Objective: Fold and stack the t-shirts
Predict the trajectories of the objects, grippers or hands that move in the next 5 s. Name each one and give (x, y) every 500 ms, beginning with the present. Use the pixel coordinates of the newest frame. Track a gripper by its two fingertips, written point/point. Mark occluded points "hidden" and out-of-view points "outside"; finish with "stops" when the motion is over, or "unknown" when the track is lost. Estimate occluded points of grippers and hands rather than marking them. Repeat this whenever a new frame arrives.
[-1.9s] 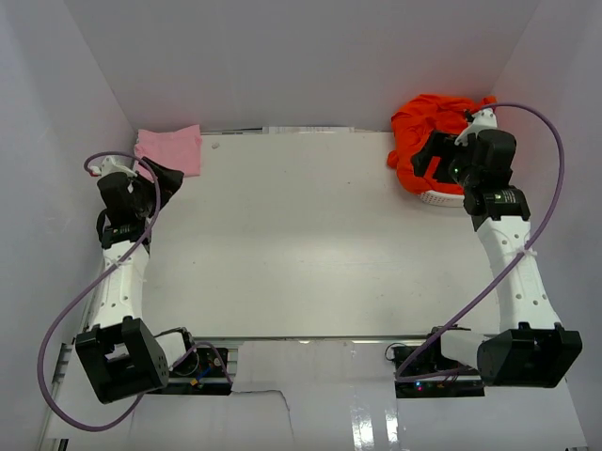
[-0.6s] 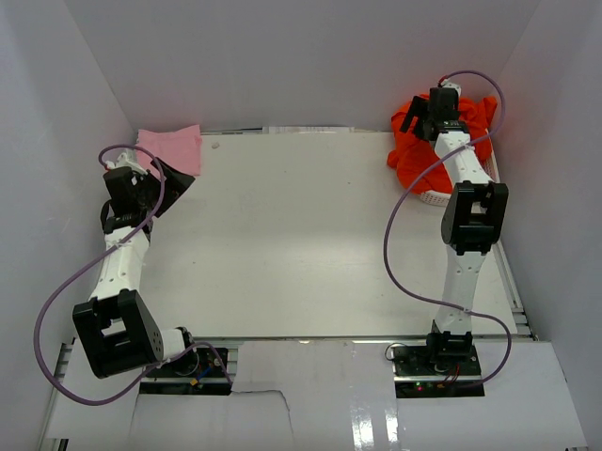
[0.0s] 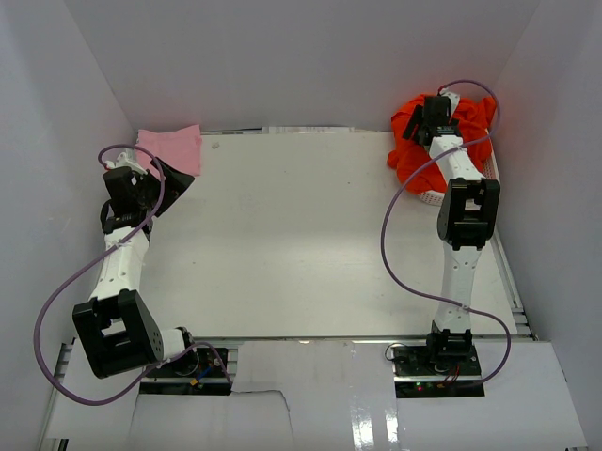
orange t-shirt: (440, 139) (441, 137) (442, 135) (433, 115) (408, 133) (389, 203) (362, 224) (337, 241) (337, 241) (337, 241) (332, 238)
orange t-shirt: (442, 148) (444, 146) (445, 144) (442, 126) (417, 140) (400, 217) (360, 244) (322, 266) stops
robot's right gripper: (414, 136)/(435, 144) (423, 144)/(423, 144) (432, 116)/(432, 116) (446, 61)/(446, 61) (445, 42)/(445, 42) (404, 161)/(404, 161) (320, 203)/(320, 203) (317, 191)/(335, 181) (314, 244)/(332, 231) (307, 247)/(324, 233) (307, 233)/(307, 233)

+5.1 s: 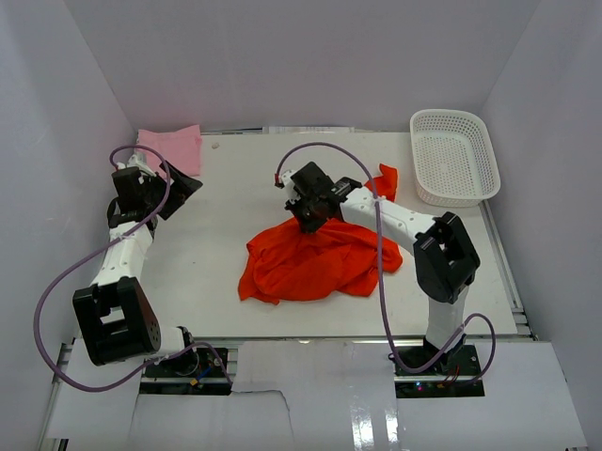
orange t-shirt: (331, 238) (322, 256) (328, 256) (330, 256) (330, 256) (330, 256) (333, 255) (342, 222) (280, 213) (248, 193) (225, 191)
orange t-shirt: (318, 262) (333, 277) (345, 293) (347, 292) (347, 292) (347, 292) (348, 292) (356, 289) (357, 291) (356, 291) (360, 278)
robot's left gripper: (184, 200)/(200, 183) (205, 194)/(223, 180) (273, 195)/(292, 190) (283, 237)/(305, 237) (276, 251)/(298, 256) (276, 247)/(297, 253) (289, 252)/(289, 252) (278, 168)/(278, 168) (191, 160)/(191, 160) (135, 123)/(135, 123) (115, 119)/(115, 119)
robot's right gripper: (303, 230)/(303, 230) (330, 232)/(330, 232) (368, 264)/(368, 264) (375, 258)/(375, 258) (376, 258)/(376, 258) (375, 257)/(375, 257) (377, 256)/(377, 256) (385, 255)/(385, 255) (387, 255)/(387, 255) (379, 253)/(379, 253) (391, 223)/(399, 224)

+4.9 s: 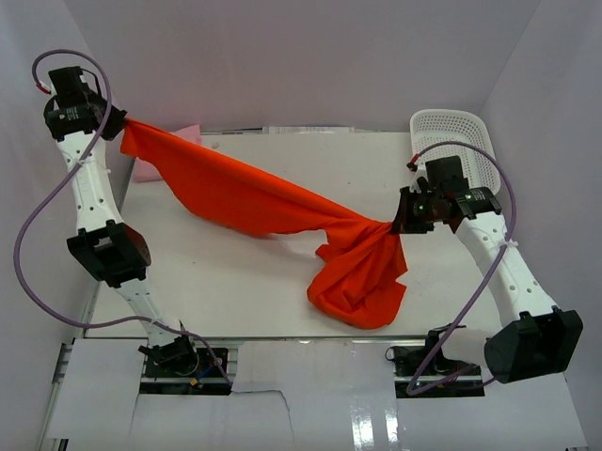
orange t-shirt: (233, 191) (205, 191) (188, 192) (189, 193) (190, 195) (190, 195) (203, 195) stops
orange t-shirt: (360, 279) (359, 277) (356, 276) (353, 252) (381, 168) (451, 147) (460, 166) stops
robot's left gripper: (123, 123)/(123, 123) (116, 121)/(116, 121) (139, 131)/(139, 131) (144, 135)/(144, 135) (156, 144)/(156, 144) (159, 144)/(159, 144) (183, 143)/(183, 143) stops
robot's right gripper: (392, 231)/(392, 231) (365, 239)/(392, 237) (354, 288)/(380, 286) (356, 281)/(357, 281) (388, 164)/(389, 164) (460, 131)/(467, 135) (385, 133)/(412, 138) (303, 199)/(325, 198) (276, 220)/(300, 218) (271, 216)/(293, 214) (277, 221)/(281, 220)

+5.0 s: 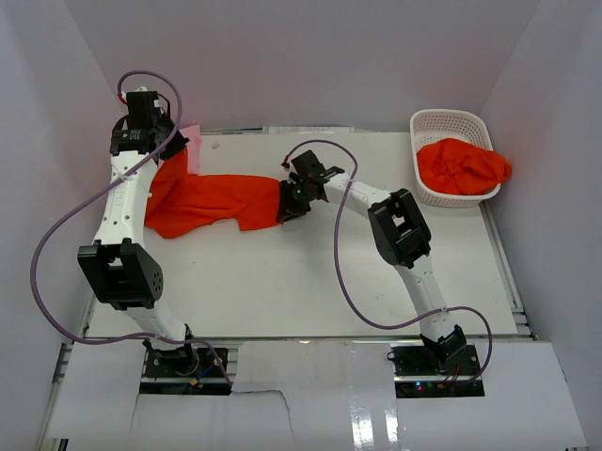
orange t-shirt: (205, 197) (243, 200) (281, 203) (303, 203) (310, 201) (310, 199) (310, 199) (310, 199) (310, 199) (314, 200) (328, 209)
robot's left gripper: (183, 146)/(183, 146) (183, 147)/(183, 147) (185, 162)/(204, 151) (255, 188)/(276, 188) (304, 229)/(325, 247) (311, 232)/(327, 248) (329, 227)/(348, 241) (335, 234)/(353, 248) (330, 229)/(345, 240) (326, 232)/(326, 232) (323, 212)/(323, 212)
robot's right gripper: (277, 221)/(281, 220) (284, 213)/(284, 213) (300, 150)/(300, 150) (324, 123)/(324, 123) (326, 128)/(326, 128) (327, 126)/(327, 126) (327, 128)/(327, 128) (327, 130)/(327, 130) (327, 131)/(327, 131) (330, 132)/(330, 132) (364, 143)/(364, 143)

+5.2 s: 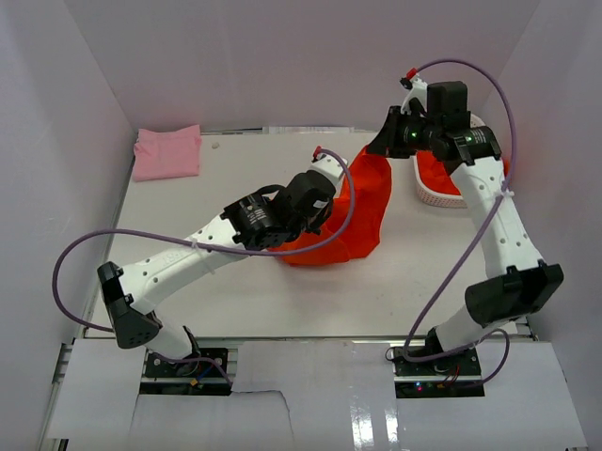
orange t-shirt: (334, 214) (350, 238) (353, 255) (354, 263) (349, 257) stops
robot's left gripper: (316, 210)/(316, 210) (313, 232)/(313, 232) (311, 228)/(311, 228) (292, 230)/(292, 230) (308, 203)/(308, 203) (291, 188)/(312, 190) (306, 205)/(329, 213) (298, 229)/(314, 237) (308, 232)/(325, 241) (311, 236)/(328, 245) (314, 240)/(323, 245)
robot's right gripper: (367, 149)/(367, 149) (419, 176)/(419, 176) (424, 150)/(424, 150) (372, 164)/(372, 164) (364, 169)/(364, 169) (372, 157)/(372, 157) (374, 158)/(374, 158) (376, 165)/(376, 165) (379, 168)/(379, 168) stops

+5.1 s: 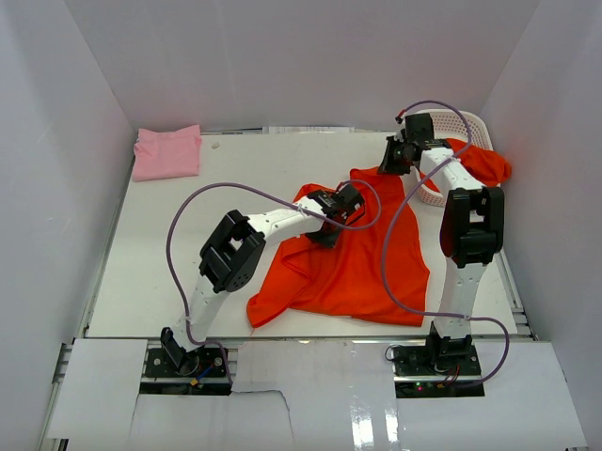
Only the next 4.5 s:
orange t-shirt: (348, 254) (348, 254) (348, 253) (340, 240) (320, 240) (311, 238) stops
robot's left gripper: (314, 241)/(323, 246) (319, 243)/(319, 243) (310, 203)/(310, 203) (252, 184)/(252, 184) (230, 166)/(230, 166) (226, 168)/(226, 168) (231, 173)/(231, 173) (231, 174)/(231, 174) (232, 178)/(232, 178) (232, 179)/(232, 179)
robot's right gripper: (380, 172)/(380, 172) (381, 172)/(381, 172) (380, 172)/(380, 172) (400, 143)/(400, 143) (389, 146)/(390, 158) (375, 116)/(390, 122) (335, 177)/(351, 177) (342, 175)/(360, 177) (341, 172)/(357, 174) (341, 173)/(351, 175)

